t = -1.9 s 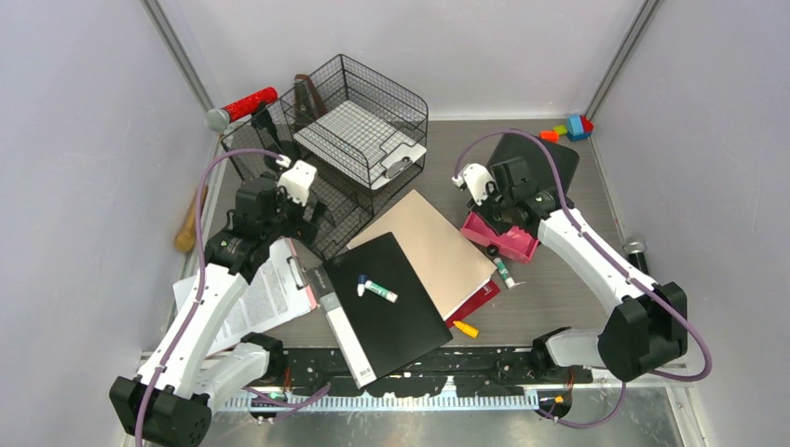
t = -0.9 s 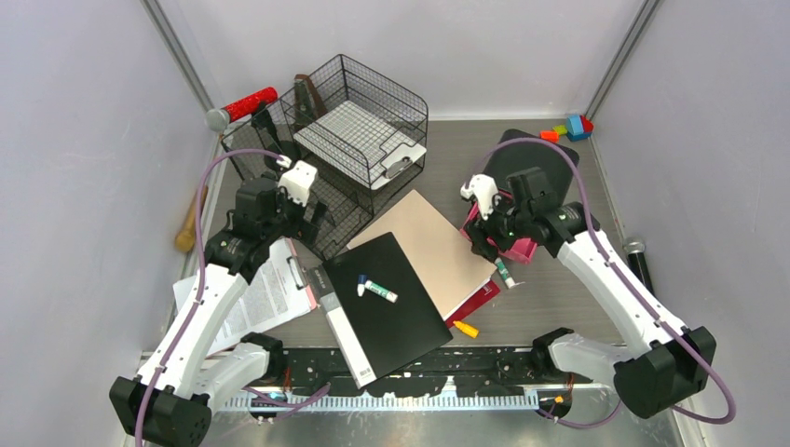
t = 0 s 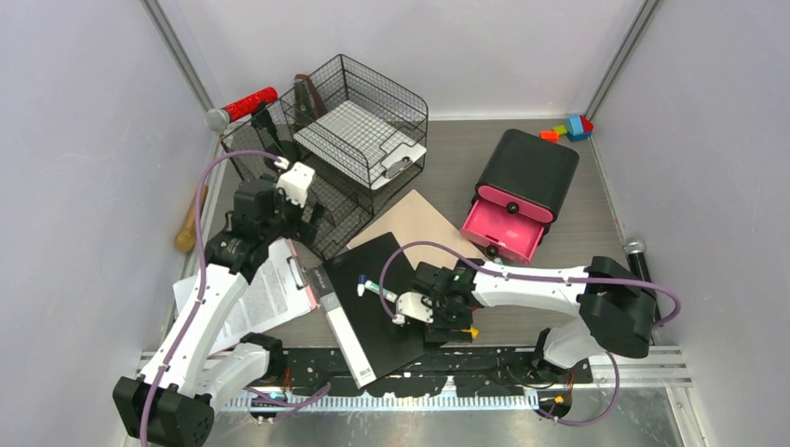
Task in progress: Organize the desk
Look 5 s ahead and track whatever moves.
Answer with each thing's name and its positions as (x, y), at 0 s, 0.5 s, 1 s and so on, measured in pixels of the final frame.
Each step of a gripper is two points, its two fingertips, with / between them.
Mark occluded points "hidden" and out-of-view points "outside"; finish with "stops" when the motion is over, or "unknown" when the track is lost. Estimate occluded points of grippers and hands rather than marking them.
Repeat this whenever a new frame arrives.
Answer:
orange highlighter: (465, 328) (466, 327) hidden hidden hidden hidden hidden (486, 231) hidden hidden hidden
robot's right gripper: (459, 340)/(457, 314) (464, 332)/(462, 314) (464, 314)/(463, 306) (478, 240)/(480, 232) (491, 228)/(494, 221) (490, 229)/(496, 213) (486, 230)/(495, 210) (461, 225)/(475, 204) (439, 229)/(453, 210) (386, 260)/(397, 241) (365, 275)/(376, 257)

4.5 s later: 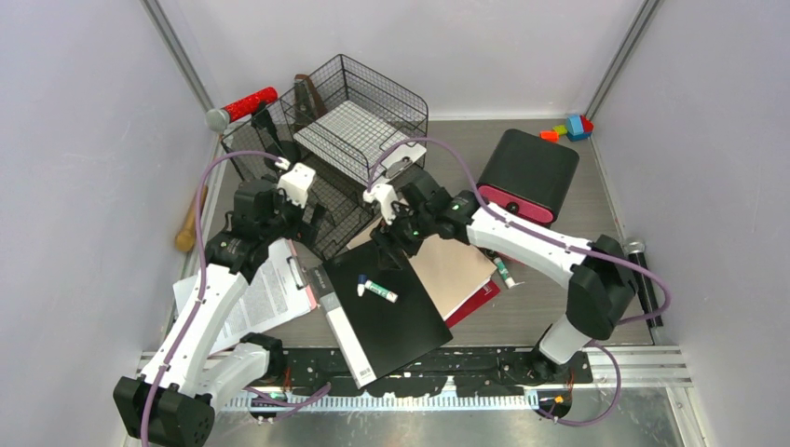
robot's left gripper: (285, 204)/(319, 222) (270, 203)/(307, 218) (258, 199)/(297, 211) stops
robot's right gripper: (381, 265)/(393, 246) (363, 278)/(374, 259) (356, 289)/(367, 271) (354, 288)/(364, 271) (356, 291)/(364, 277) (358, 288)/(364, 278) (358, 285)/(362, 278) (358, 285)/(362, 278) (353, 275)/(357, 269) (397, 229)/(402, 224) (459, 201)/(465, 197)

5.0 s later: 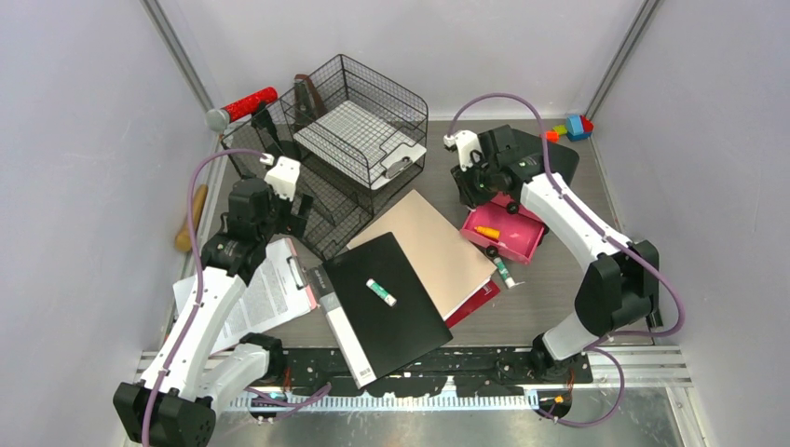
pink middle drawer: (504, 230) (504, 230) (508, 231) (509, 231) (509, 231) (509, 229) (510, 225) (515, 213) stops
robot's right gripper: (462, 202)/(468, 197) (481, 219)/(487, 214) (479, 222)/(495, 209) (478, 218)/(494, 205) (463, 246)/(475, 230) (458, 271)/(468, 255) (474, 258)/(484, 241) (484, 243)/(495, 226) (491, 236)/(500, 218) (494, 232)/(502, 214) (489, 248)/(491, 228)

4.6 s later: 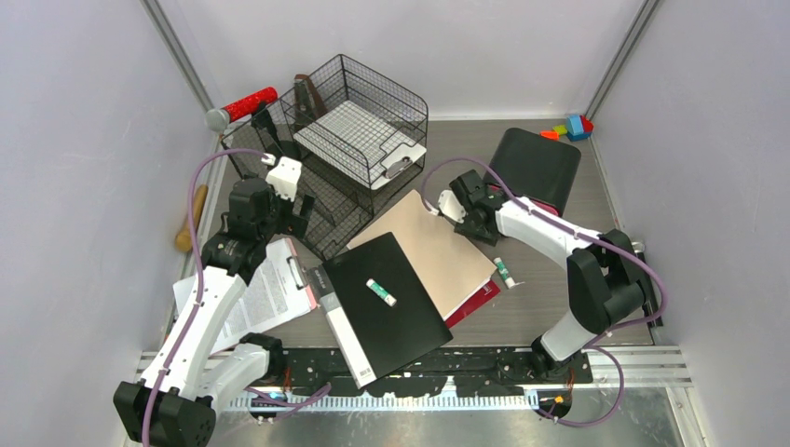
robot's right gripper: (493, 236)/(500, 217) (493, 246)/(494, 227) (501, 245)/(499, 227) (503, 244)/(498, 227) (503, 244)/(499, 229) (508, 247)/(504, 233) (509, 243)/(504, 228) (509, 238)/(505, 226) (509, 234)/(506, 226) (502, 238)/(501, 235) (502, 250)/(497, 235)

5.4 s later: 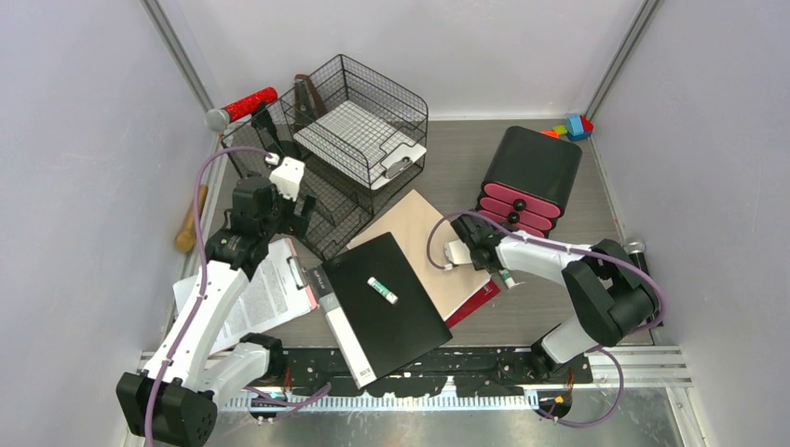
pink bottom drawer: (511, 223) (511, 223) (511, 223) (511, 223) (507, 229) (502, 235) stops
robot's right gripper: (513, 247)/(507, 229) (512, 241)/(507, 225) (511, 234)/(507, 224) (510, 234)/(506, 224) (503, 247)/(499, 237) (494, 260)/(490, 250) (486, 257)/(484, 237) (494, 253)/(506, 235) (503, 277)/(517, 262) (501, 286)/(512, 274) (503, 283)/(508, 278)

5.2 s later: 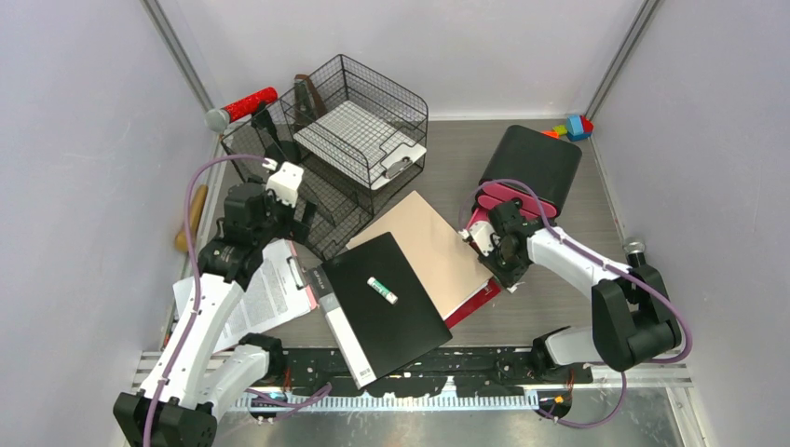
green and white glue stick: (504, 279) (505, 282) (505, 282) (505, 283) (515, 274) (509, 245) (506, 241) hidden hidden hidden hidden
robot's right gripper: (505, 284)/(509, 280) (515, 253)/(517, 250) (508, 284)/(519, 270) (507, 291)/(510, 286) (520, 284)/(525, 278) (512, 252)/(516, 246) (500, 244)/(513, 227) (436, 254)/(448, 232) (386, 279)/(394, 258) (371, 295)/(377, 276) (377, 294)/(379, 287)

